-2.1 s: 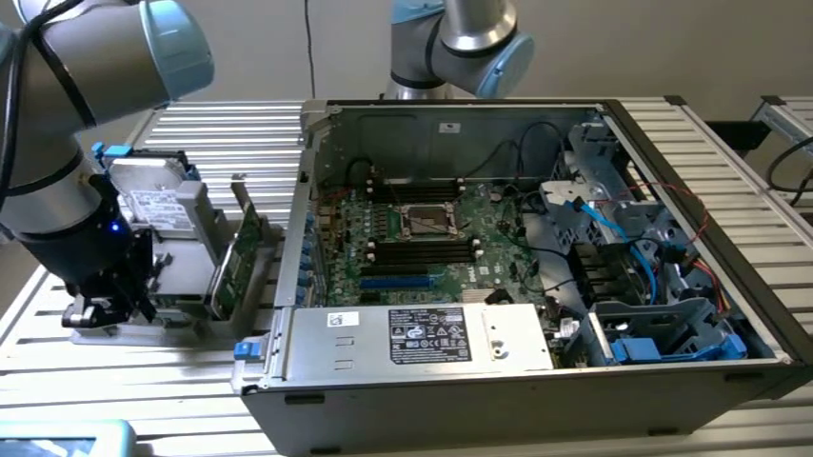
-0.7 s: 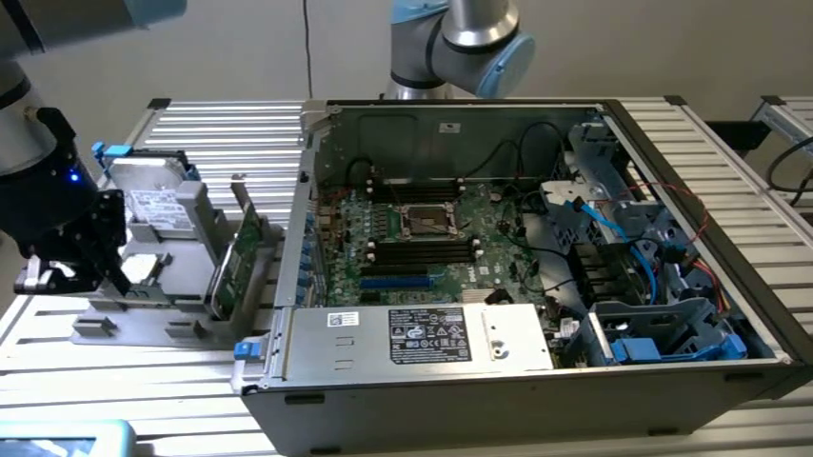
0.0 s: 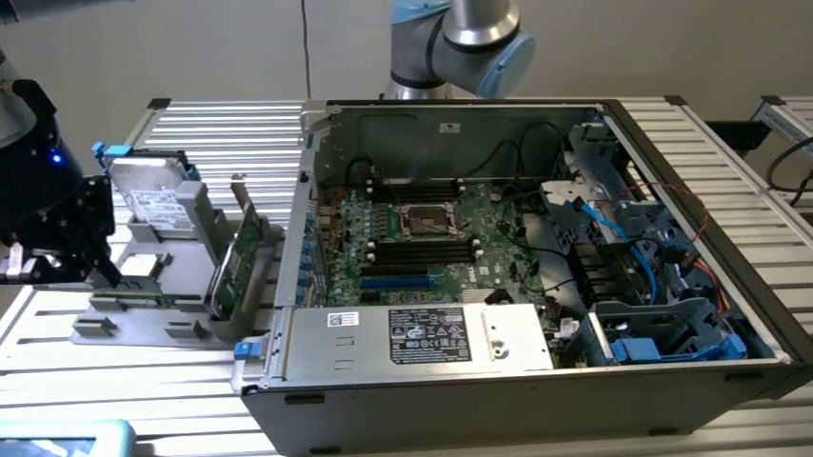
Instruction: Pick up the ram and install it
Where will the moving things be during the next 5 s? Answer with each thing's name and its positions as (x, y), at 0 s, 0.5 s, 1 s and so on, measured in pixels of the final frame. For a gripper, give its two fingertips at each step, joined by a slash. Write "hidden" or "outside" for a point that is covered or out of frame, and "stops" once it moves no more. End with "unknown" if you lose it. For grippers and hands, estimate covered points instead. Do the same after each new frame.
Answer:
green RAM stick: (89, 283) (91, 271) (94, 259) (100, 246) (107, 234) (116, 222) (135, 215) (154, 208) (174, 206) (195, 205) (215, 205)
gripper: (109, 283)/(107, 287) (108, 270)/(106, 273) (108, 254)/(107, 257) (109, 237)/(107, 240) (122, 227)/(120, 231) (137, 218)/(135, 222) (155, 212)/(154, 215) (177, 207)/(175, 210) (198, 205)/(197, 209) (219, 205)/(218, 208) (240, 204)/(239, 207)

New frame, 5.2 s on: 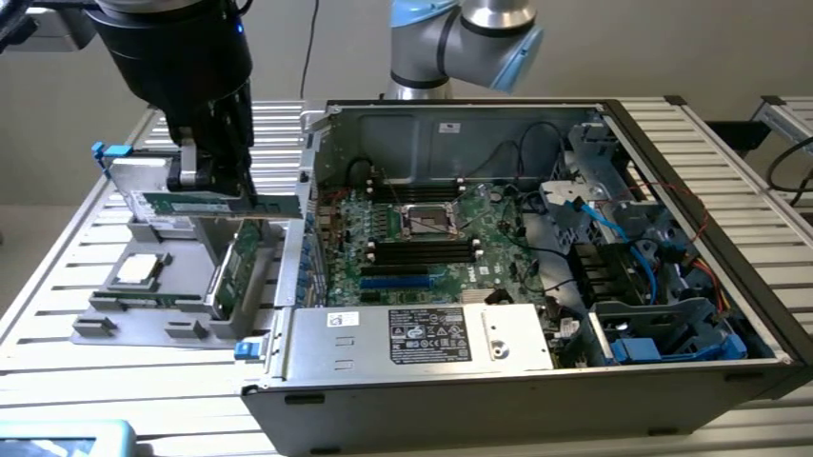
green RAM stick: (224, 204) (243, 204) (263, 203) (283, 202) (307, 201) (331, 201) (355, 200) (379, 199) (397, 196) (413, 191) (421, 188)
gripper: (247, 204)/(246, 207) (267, 203)/(266, 206) (286, 202)/(286, 205) (307, 201)/(307, 205) (330, 201)/(330, 204) (355, 200)/(355, 203) (381, 200)/(381, 203) (405, 199)/(405, 202) (421, 194)/(422, 197) (434, 189)/(434, 192) (438, 182)/(438, 184)

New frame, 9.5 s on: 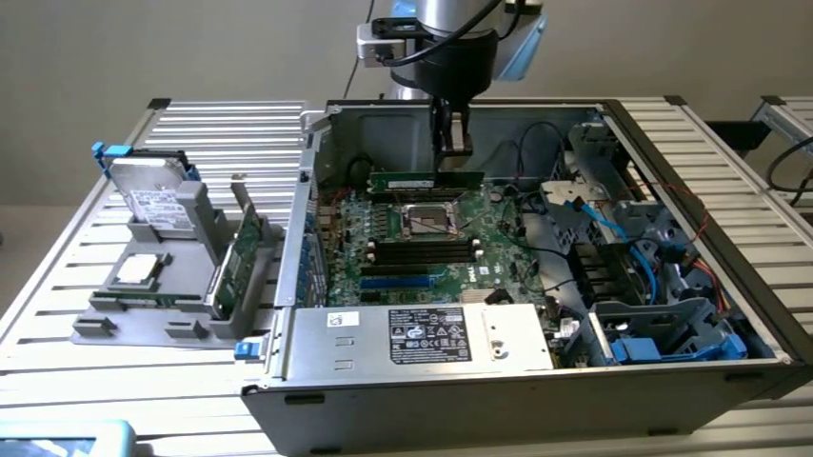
green RAM stick: (427, 183) (426, 186) (426, 190) (426, 196) (426, 200) (427, 204) (427, 205) stops
gripper: (442, 179)/(442, 182) (441, 183)/(442, 185) (440, 189)/(441, 191) (440, 194)/(441, 196) (441, 199)/(442, 201) (442, 202)/(442, 204) stops

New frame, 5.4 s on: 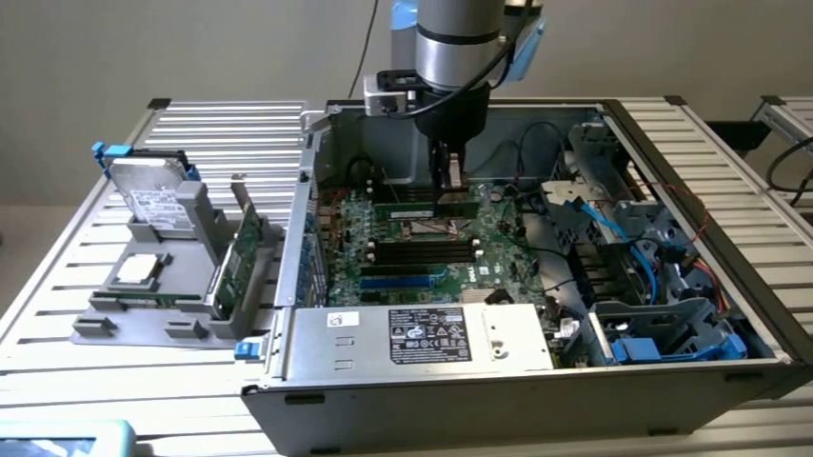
green RAM stick: (427, 212) (427, 213) (427, 215) (427, 216) (426, 219) (426, 223) (426, 225) (426, 230) (426, 233) stops
gripper: (440, 210)/(441, 212) (440, 212)/(441, 214) (440, 214)/(440, 216) (440, 215)/(440, 217) (440, 217)/(440, 219) (440, 221)/(440, 223) (439, 225)/(440, 227) (439, 227)/(440, 229) (439, 232)/(440, 234) stops

